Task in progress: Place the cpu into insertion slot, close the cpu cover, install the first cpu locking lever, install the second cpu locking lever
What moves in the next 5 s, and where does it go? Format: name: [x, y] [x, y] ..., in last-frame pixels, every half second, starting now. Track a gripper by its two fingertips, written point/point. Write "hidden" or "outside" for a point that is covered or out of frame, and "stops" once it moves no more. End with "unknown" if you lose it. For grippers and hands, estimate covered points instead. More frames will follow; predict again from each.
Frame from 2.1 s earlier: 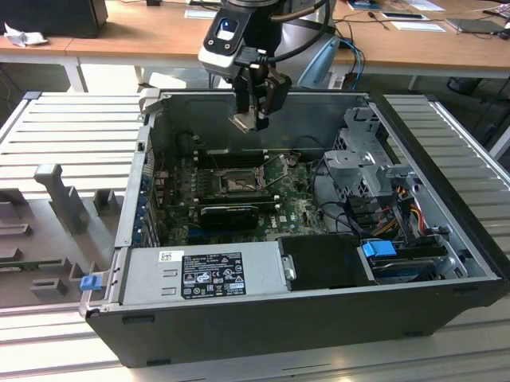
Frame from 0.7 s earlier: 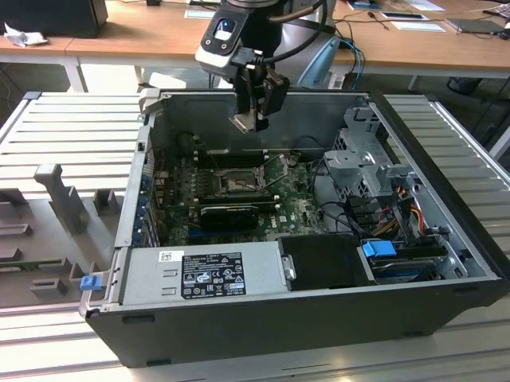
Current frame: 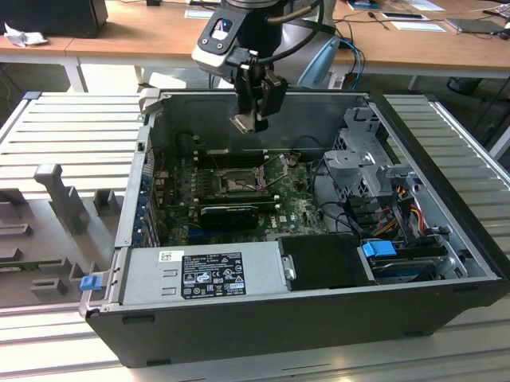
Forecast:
silver CPU chip: [247, 121] [247, 121] [247, 123] [247, 125] [247, 126] [247, 127] [247, 127] [247, 128] [247, 129] stops
gripper: [259, 131]/[246, 116] [259, 132]/[247, 117] [258, 133]/[248, 118] [258, 135]/[248, 119] [258, 136]/[248, 120] [258, 137]/[248, 121] [258, 137]/[248, 121] [258, 138]/[248, 122] [257, 139]/[249, 123] stops

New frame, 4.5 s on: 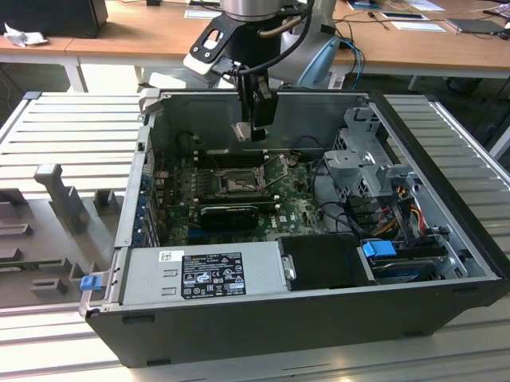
silver CPU chip: [247, 131] [248, 132] [248, 134] [247, 137] [247, 140] [247, 145] [247, 150] [246, 154] [243, 158] [242, 163] [242, 167]
gripper: [257, 140]/[249, 124] [256, 142]/[250, 126] [256, 143]/[250, 127] [256, 146]/[250, 130] [255, 151]/[249, 134] [254, 155]/[249, 139] [253, 160]/[248, 143] [252, 164]/[248, 148] [247, 168]/[244, 152] [246, 174]/[244, 158] [245, 178]/[243, 161]

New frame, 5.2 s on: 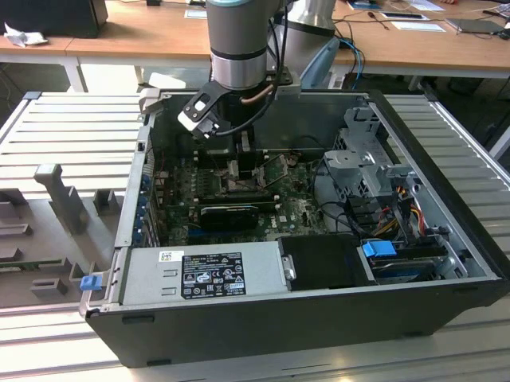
silver CPU chip: [242, 169] [242, 172] [242, 175] [242, 178] stops
gripper: [245, 179]/[243, 162] [245, 181]/[242, 165] [244, 185]/[242, 169] [243, 188]/[242, 172] stops

